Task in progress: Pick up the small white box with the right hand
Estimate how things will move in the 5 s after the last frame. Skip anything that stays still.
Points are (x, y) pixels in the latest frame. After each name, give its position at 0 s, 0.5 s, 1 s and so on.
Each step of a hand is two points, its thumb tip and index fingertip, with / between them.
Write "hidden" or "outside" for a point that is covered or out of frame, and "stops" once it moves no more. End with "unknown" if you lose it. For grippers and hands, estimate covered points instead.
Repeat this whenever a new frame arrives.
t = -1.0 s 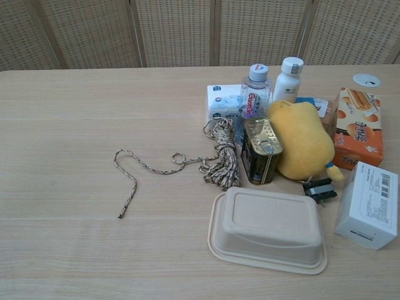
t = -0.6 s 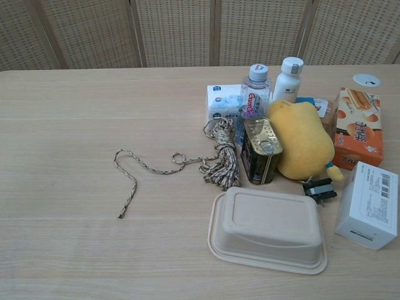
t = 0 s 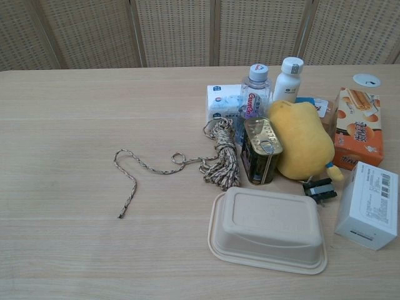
small white box: (367, 205) (367, 205) (367, 205) (367, 205) (371, 204) (378, 200) (384, 197) (384, 197) (384, 197) (383, 197) (379, 189)
right robot hand: outside outside (399, 171)/(379, 164) (355, 163)/(344, 173) (363, 167)/(353, 177) (381, 165)/(367, 173) outside (399, 197)/(385, 159) (399, 197)/(392, 154) outside (399, 195)/(388, 153)

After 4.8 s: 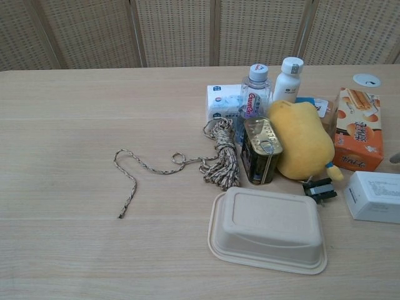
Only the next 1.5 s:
small white box: (381, 197) (377, 178) (377, 106) (378, 27)
right robot hand: (399, 203)/(390, 160) (399, 186)/(386, 145) outside outside

